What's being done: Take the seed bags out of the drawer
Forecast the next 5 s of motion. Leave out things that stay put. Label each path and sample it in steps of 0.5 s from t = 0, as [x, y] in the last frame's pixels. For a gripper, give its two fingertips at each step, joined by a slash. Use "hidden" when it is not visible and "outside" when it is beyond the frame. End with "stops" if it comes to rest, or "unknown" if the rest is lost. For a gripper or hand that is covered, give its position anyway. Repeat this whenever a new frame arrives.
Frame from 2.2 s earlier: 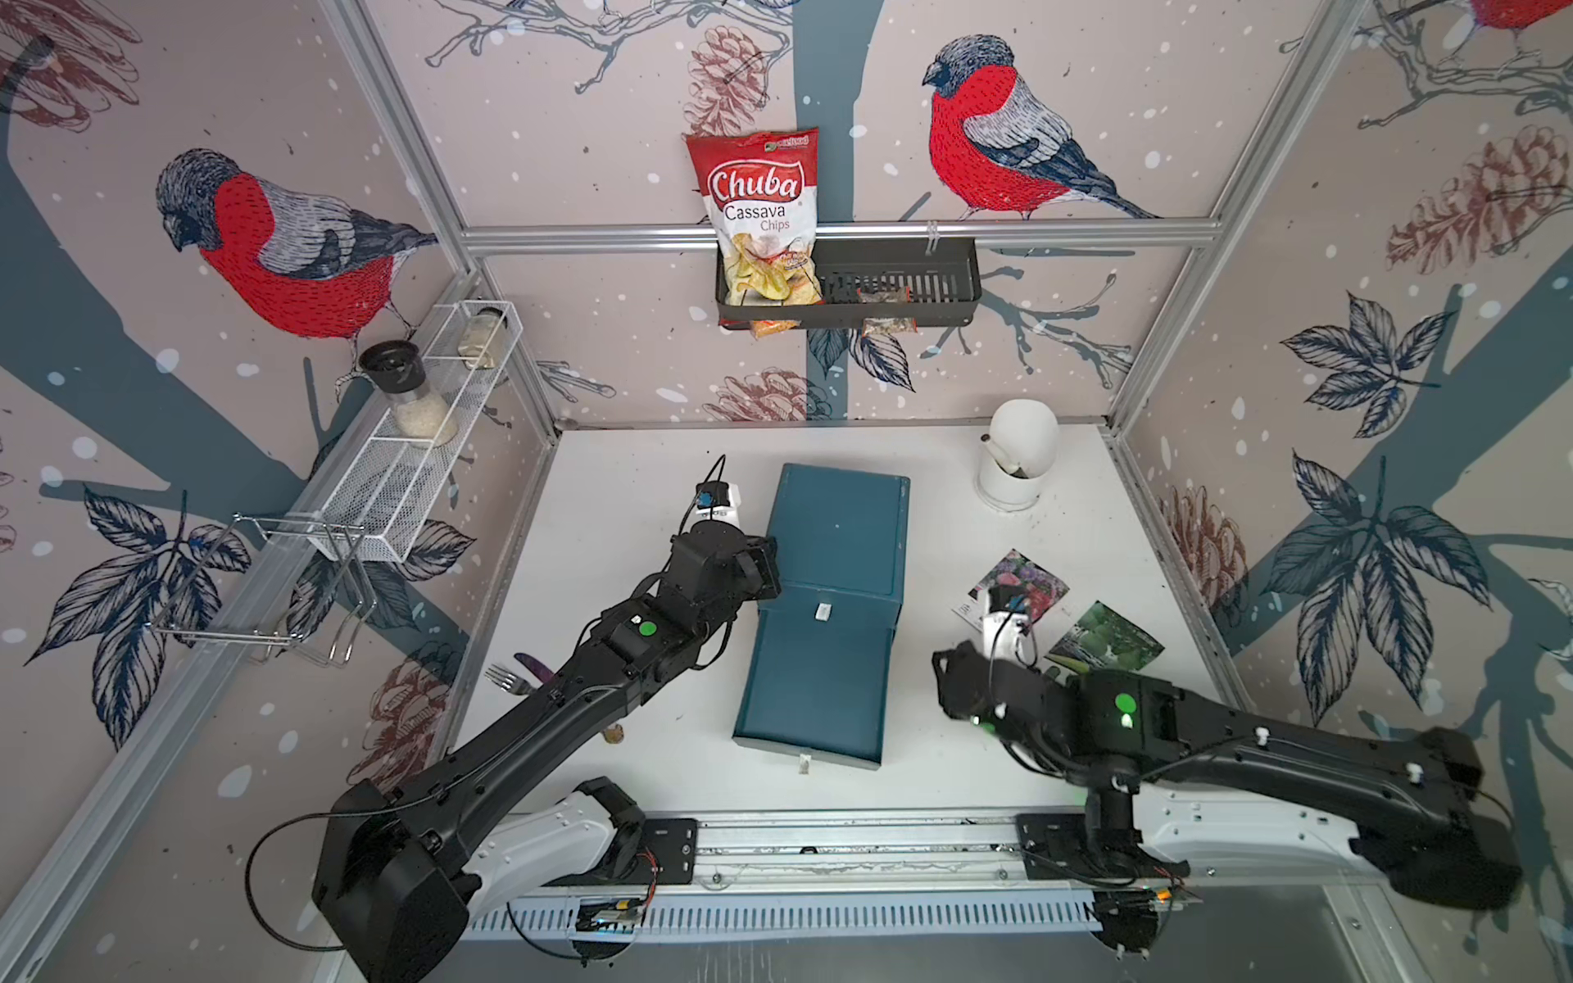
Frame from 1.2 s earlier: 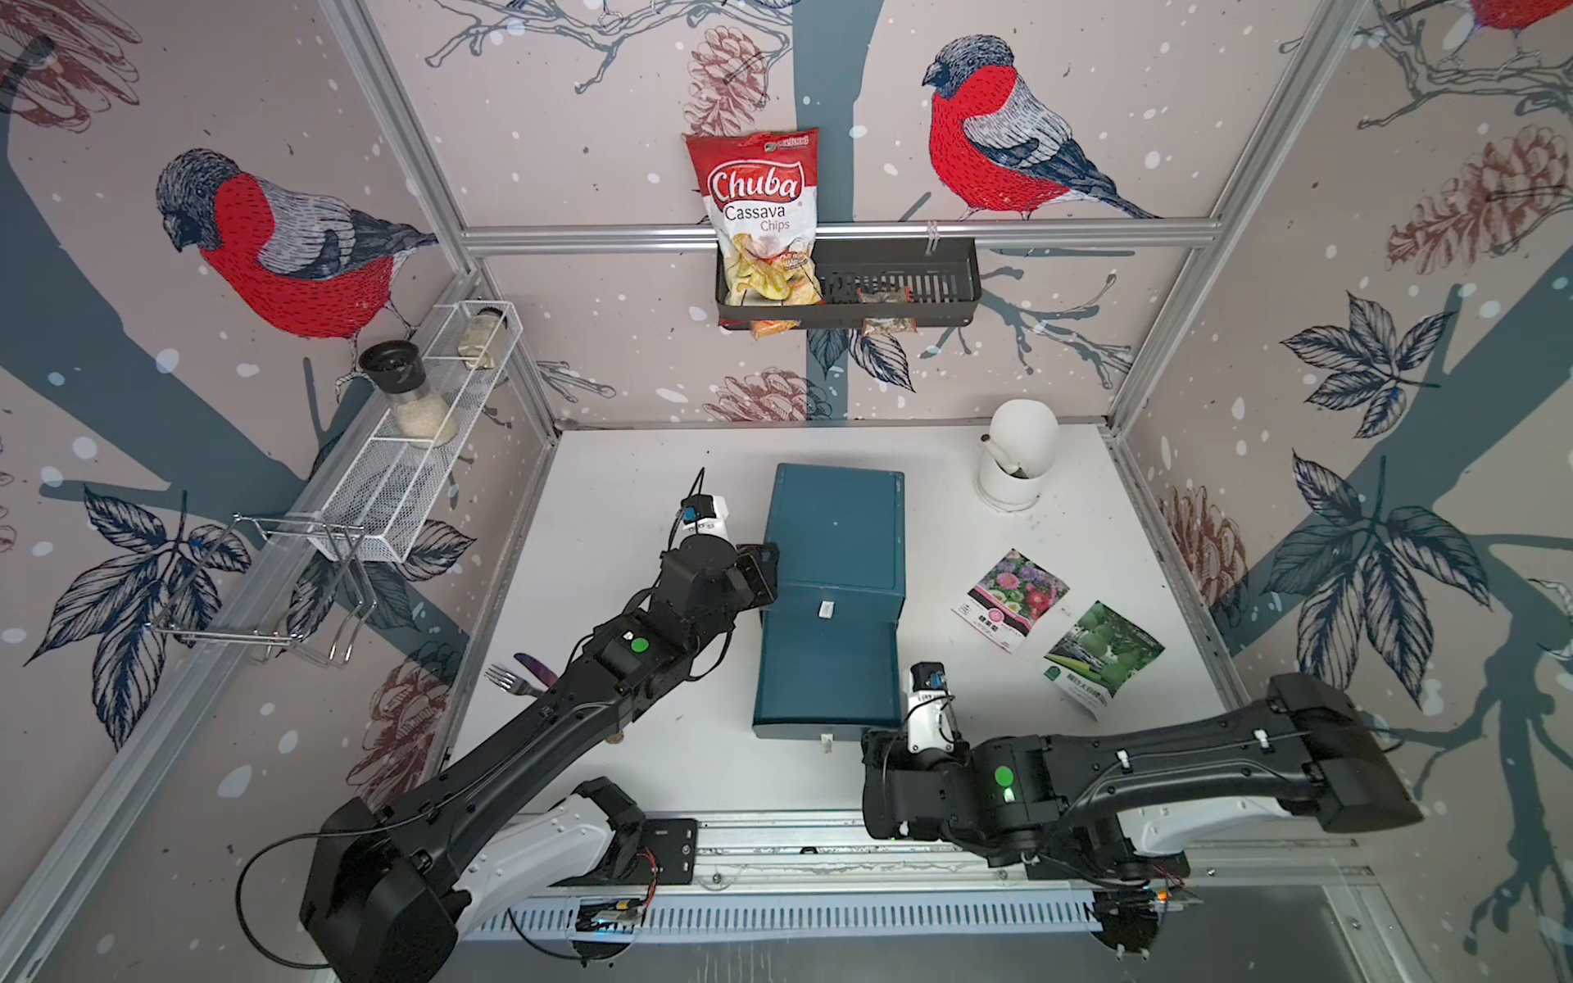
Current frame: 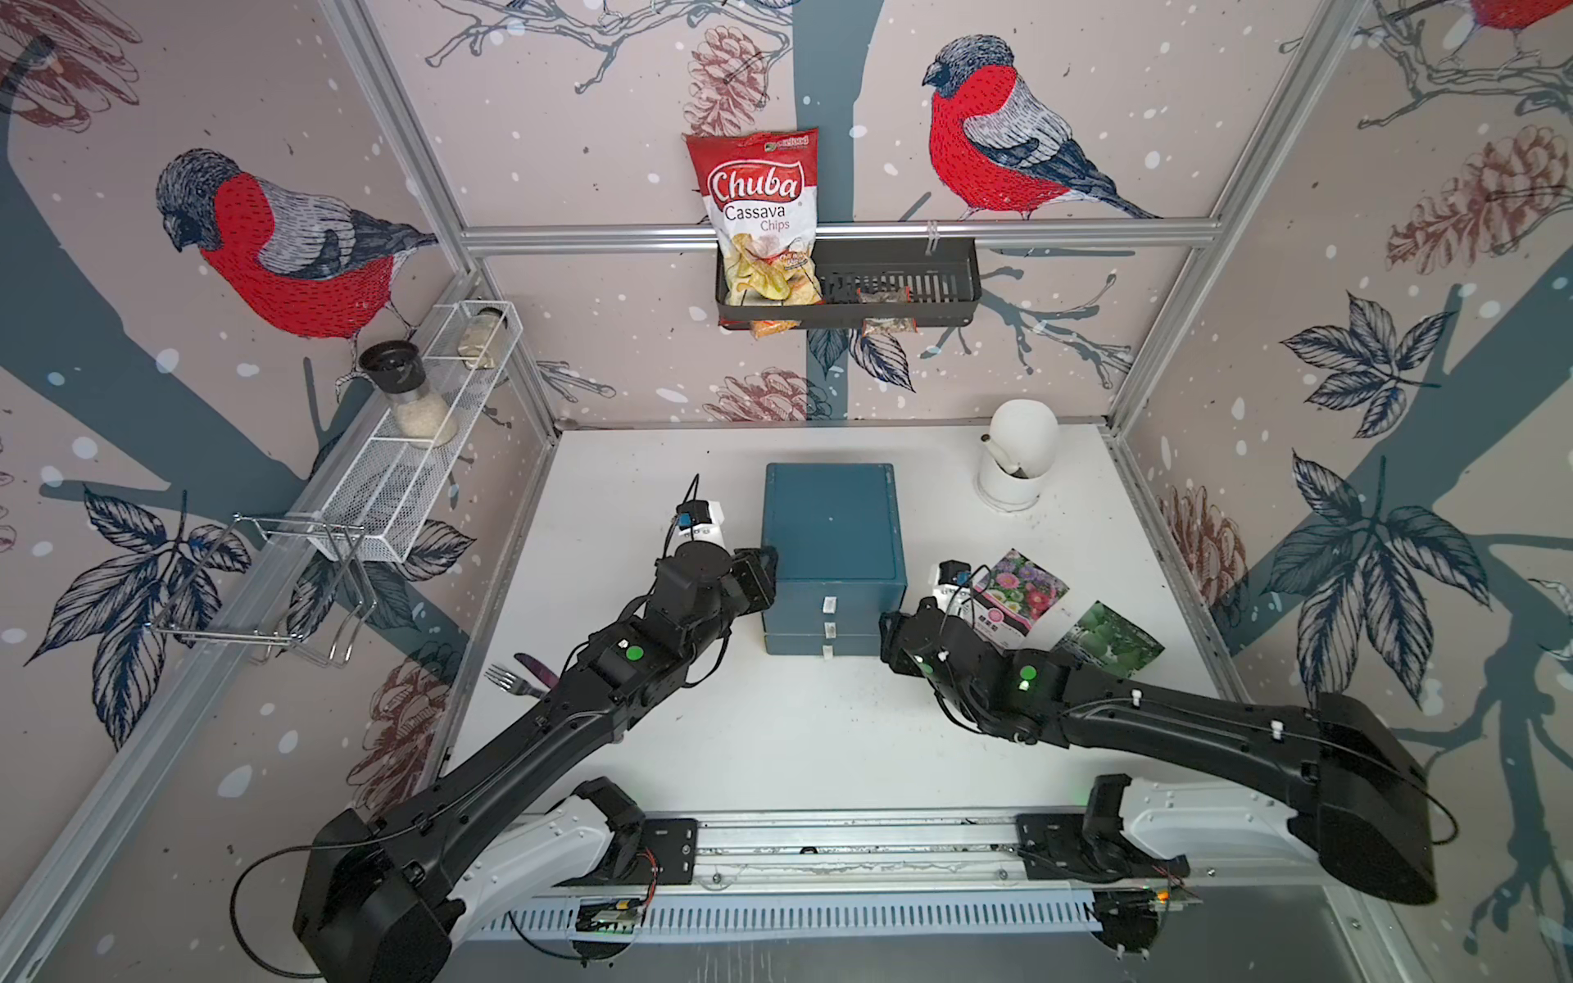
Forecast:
teal bottom drawer: [831, 590] [831, 590] [831, 587] [831, 587] [830, 587] [828, 585] [825, 584] [823, 585] [823, 609] [827, 655] [833, 681]
robot's right gripper: [882, 618]/[919, 624] [883, 617]/[920, 623] [875, 610]/[911, 614] [845, 669]/[874, 676] [834, 656]/[851, 664] [832, 649]/[845, 658] [831, 641]/[840, 649] [833, 642]/[833, 642] [833, 665]/[834, 665] [844, 721]/[846, 721] [847, 756]/[848, 756]

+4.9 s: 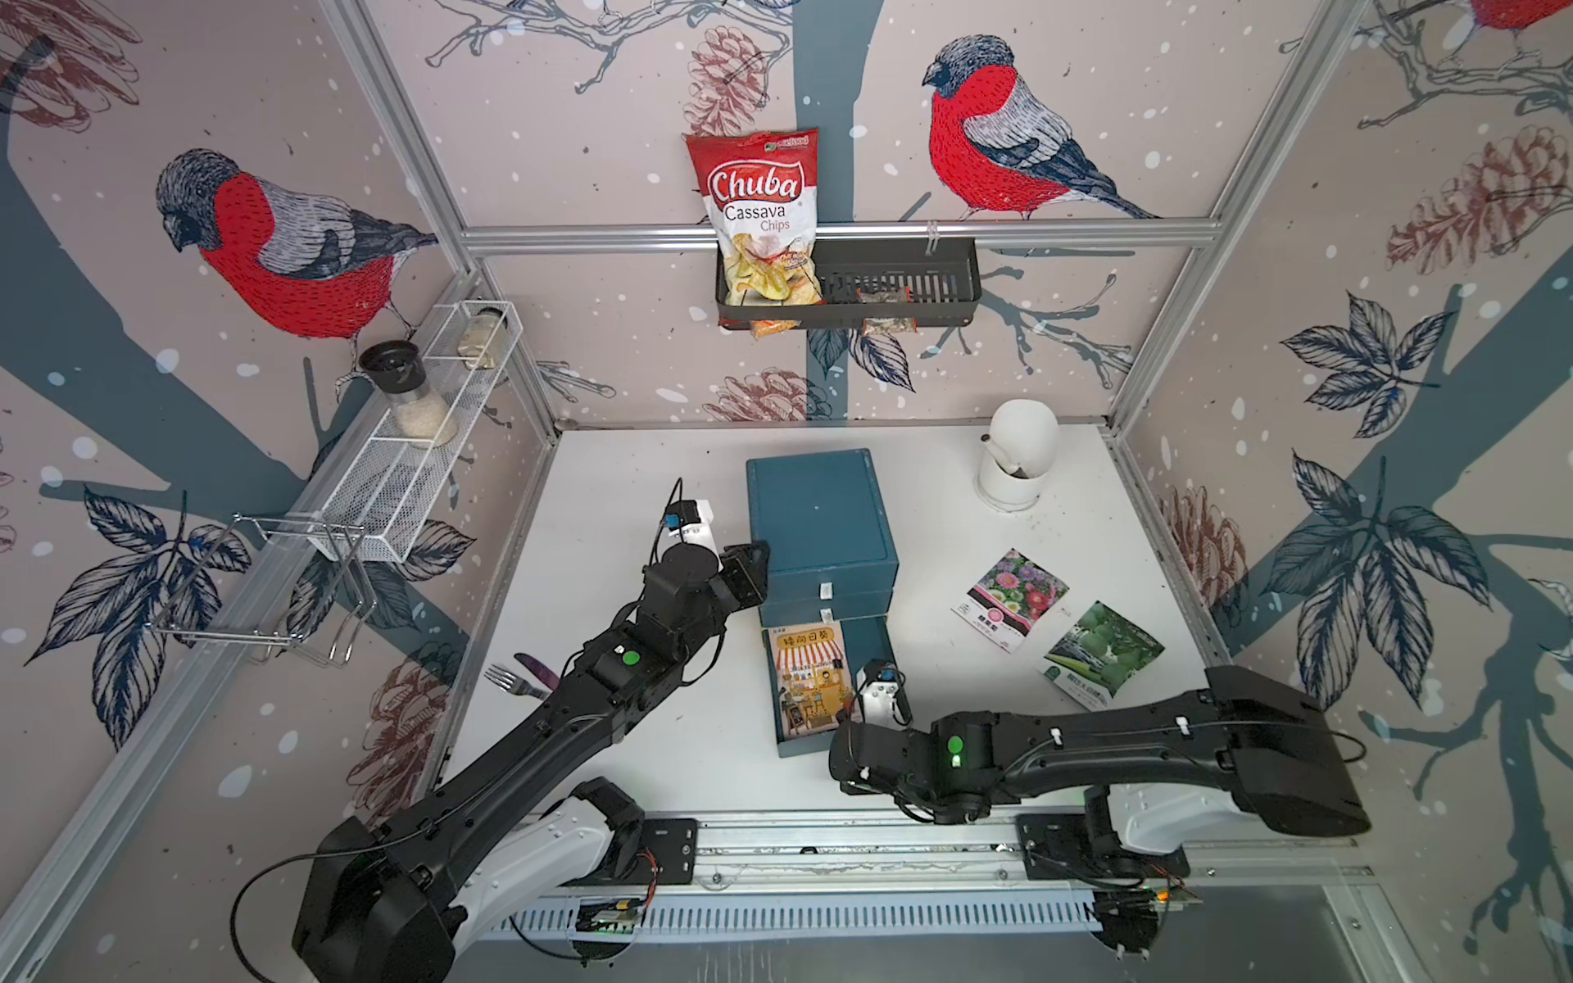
robot's left gripper: [752, 555]/[767, 550] [754, 553]/[768, 548] [753, 558]/[775, 551] [743, 567]/[777, 558] [730, 571]/[762, 560] [717, 628]/[733, 622] [751, 680]/[762, 675] [759, 686]/[773, 682] stops
robot's right gripper: [847, 753]/[848, 753] [842, 757]/[844, 756] [825, 716]/[877, 710] [821, 687]/[873, 683] [822, 687]/[870, 684] [823, 680]/[871, 680] [824, 680]/[871, 681] [825, 680]/[871, 681] [834, 681]/[877, 684] [821, 679]/[863, 681] [820, 675]/[852, 678]

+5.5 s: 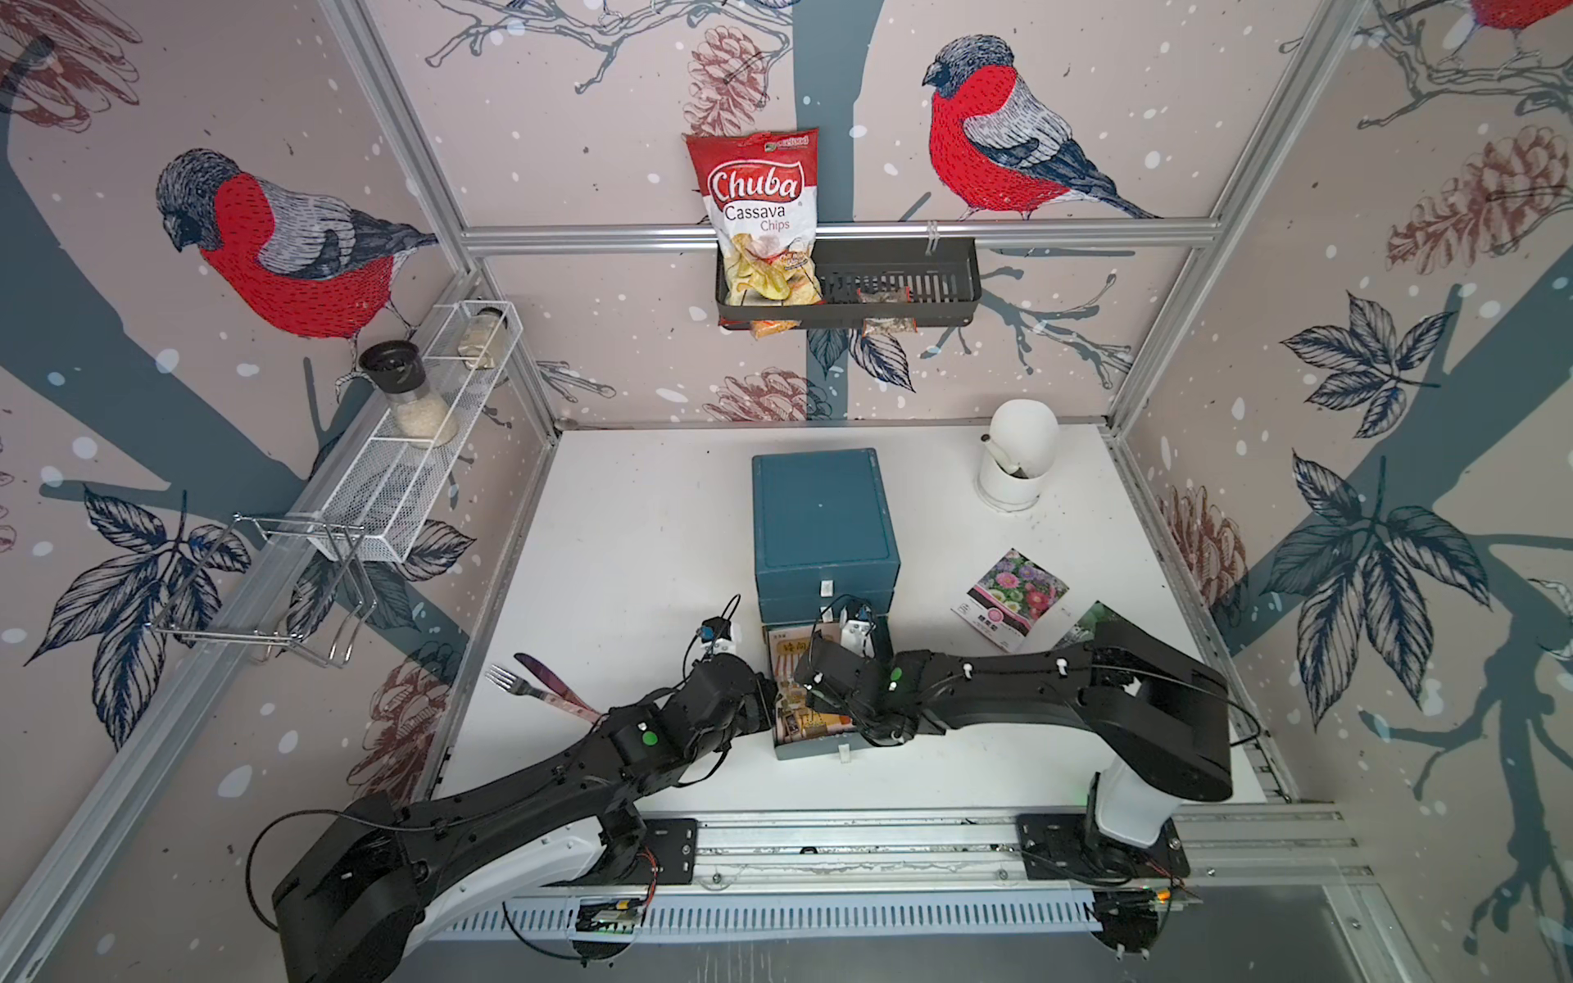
orange seed bag: [811, 681] [811, 679] [811, 678] [813, 674] [814, 689] [872, 691] [944, 689] [982, 666] [979, 656] stops
robot's left gripper: [770, 689]/[776, 687] [770, 687]/[775, 685] [769, 686]/[775, 685] [770, 686]/[775, 685] [770, 686]/[776, 684] [768, 674]/[790, 668] [761, 644]/[789, 637] [755, 645]/[780, 639] [754, 647]/[780, 641] [751, 631]/[780, 624] [724, 584]/[762, 573]
robot's right gripper: [812, 676]/[850, 679] [823, 673]/[831, 674] [822, 672]/[824, 672] [827, 664]/[829, 664] [831, 672]/[833, 672] [962, 647]/[964, 648] [998, 697]/[1000, 698] [1005, 669]/[1006, 670] [1001, 660]/[1007, 664] [966, 637]/[1000, 653] [905, 679]/[925, 679]

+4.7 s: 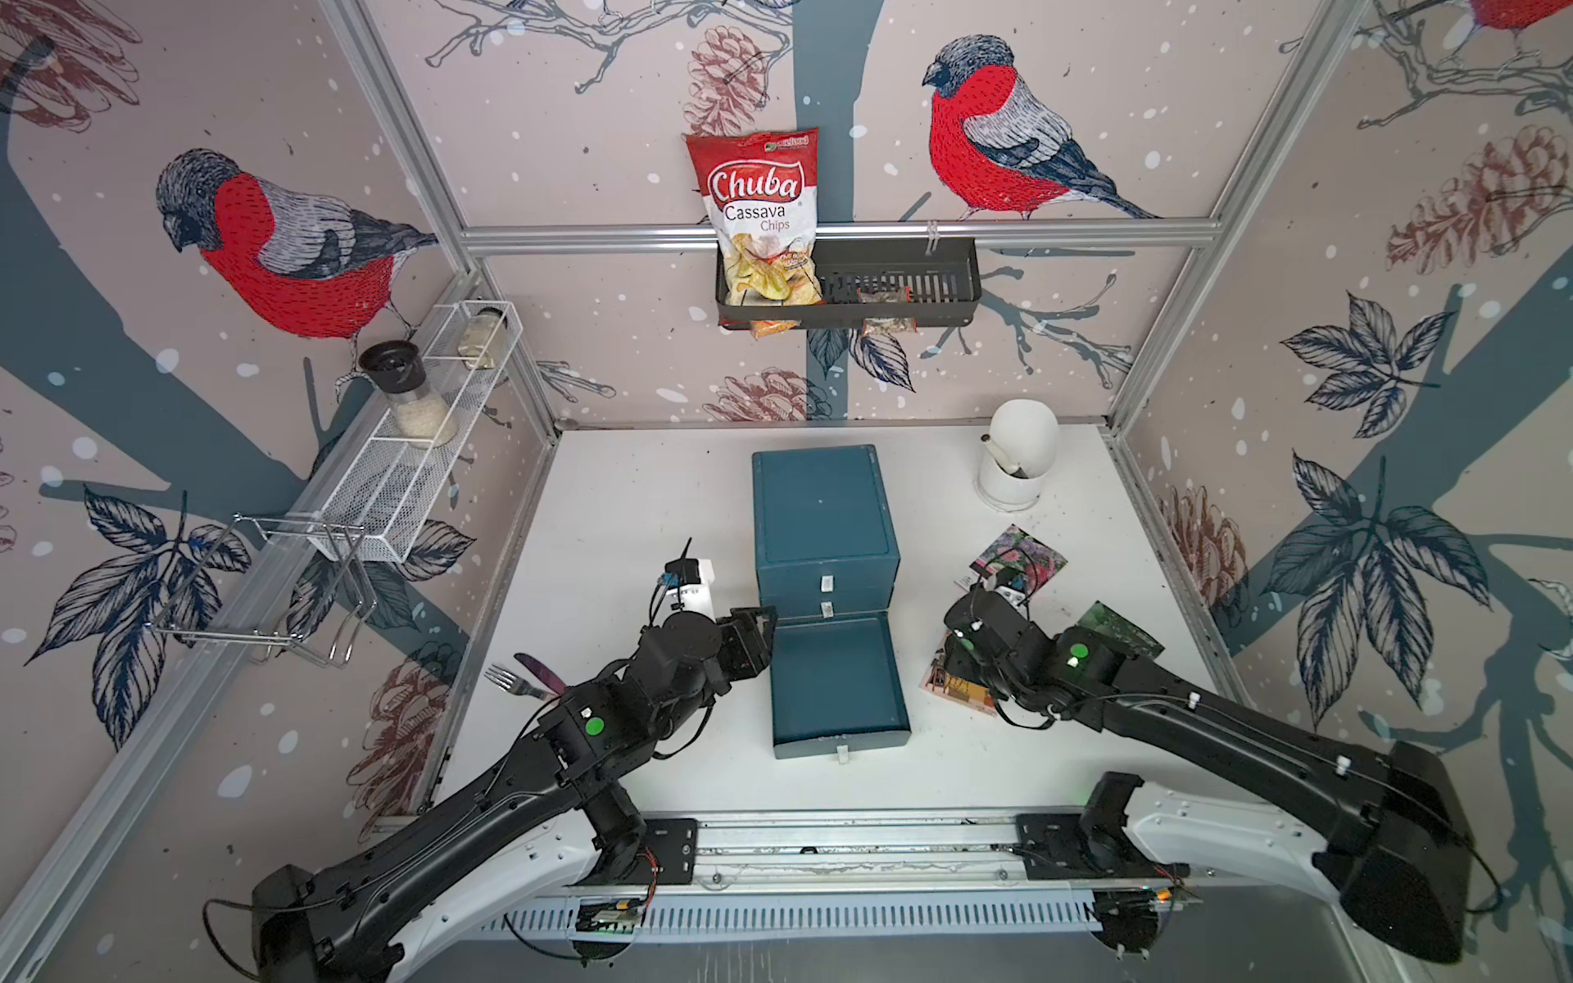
teal bottom drawer: [836, 683] [836, 683] [836, 683] [836, 683] [835, 678] [834, 662] [833, 646] [831, 629] [828, 607] [828, 587] [828, 574]
robot's left gripper: [743, 617]/[774, 610] [723, 549]/[764, 537] [740, 524]/[776, 514] [754, 529]/[781, 522] stops
robot's right gripper: [947, 642]/[975, 651] [893, 741]/[921, 734] [858, 770]/[900, 758] [843, 766]/[882, 753] [843, 761]/[880, 751] [823, 739]/[859, 729] [802, 707]/[837, 699] [794, 695]/[831, 688] [788, 668]/[824, 661] [787, 647]/[825, 639] [783, 629]/[821, 620]

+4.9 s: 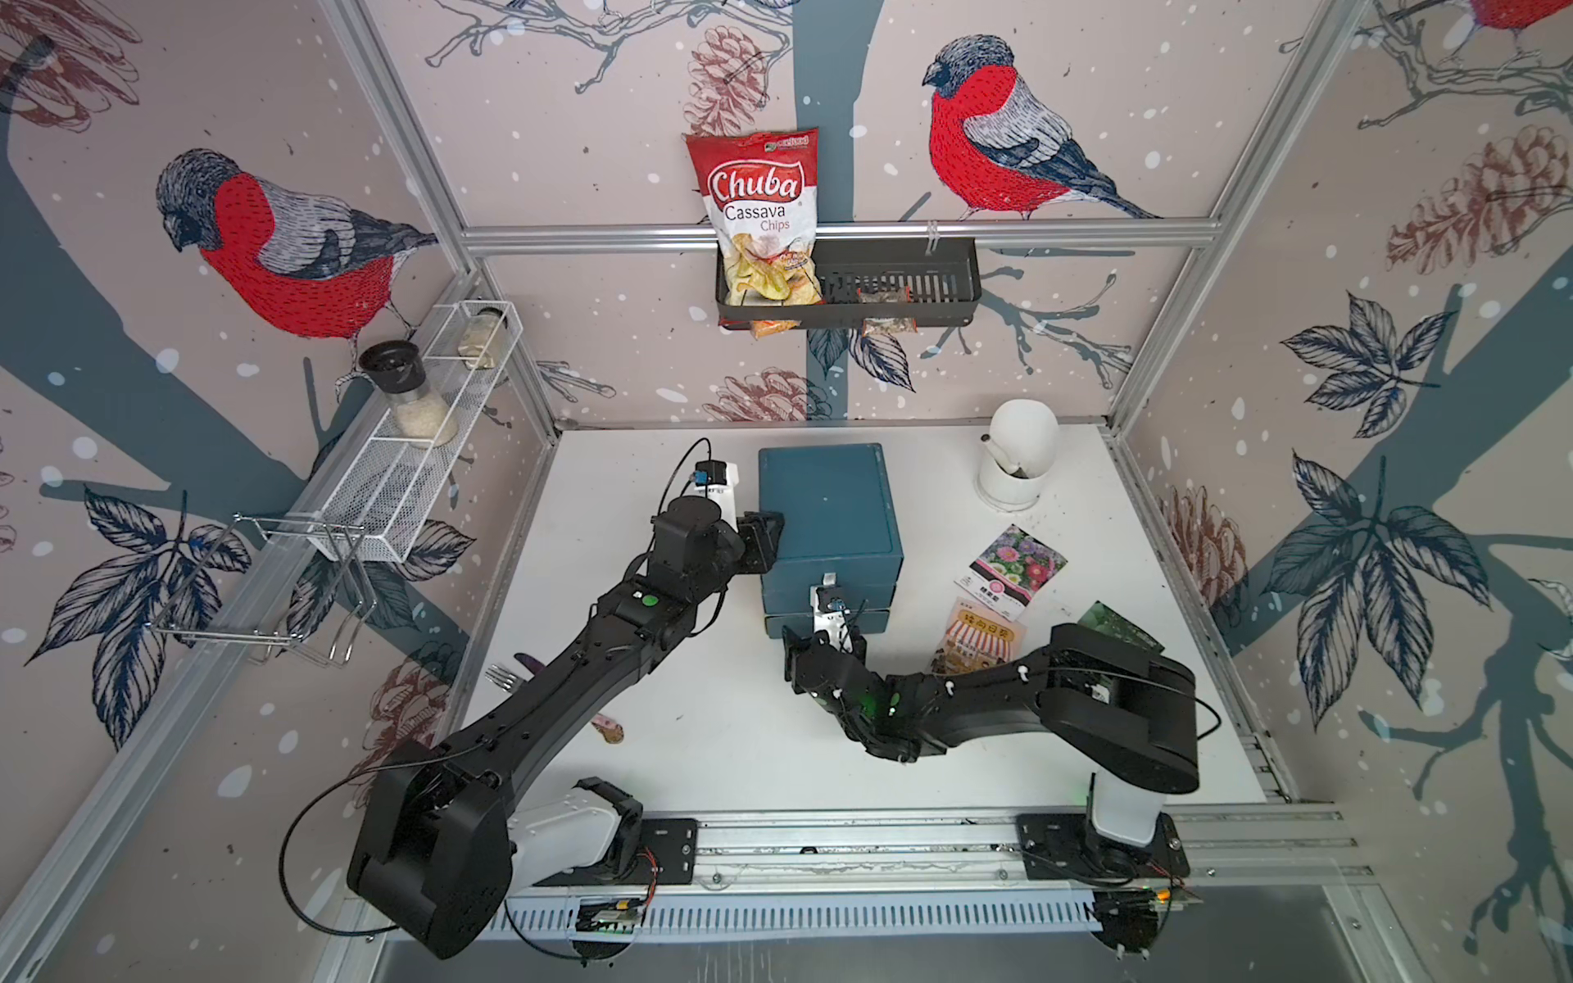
robot's left gripper: [761, 529]/[783, 527] [760, 529]/[782, 527] [761, 527]/[783, 526] [762, 533]/[787, 531] [738, 512]/[774, 508] [601, 497]/[666, 476] [552, 588]/[610, 555] [554, 590]/[610, 561] [587, 566]/[646, 550] stops
robot's right gripper: [784, 629]/[822, 620] [778, 630]/[816, 619] [762, 638]/[806, 619] [838, 604]/[888, 595] [928, 521]/[995, 533] [997, 511]/[1070, 523] [1111, 549]/[1169, 593] [1097, 562]/[1156, 597] [1060, 544]/[1120, 563] stops

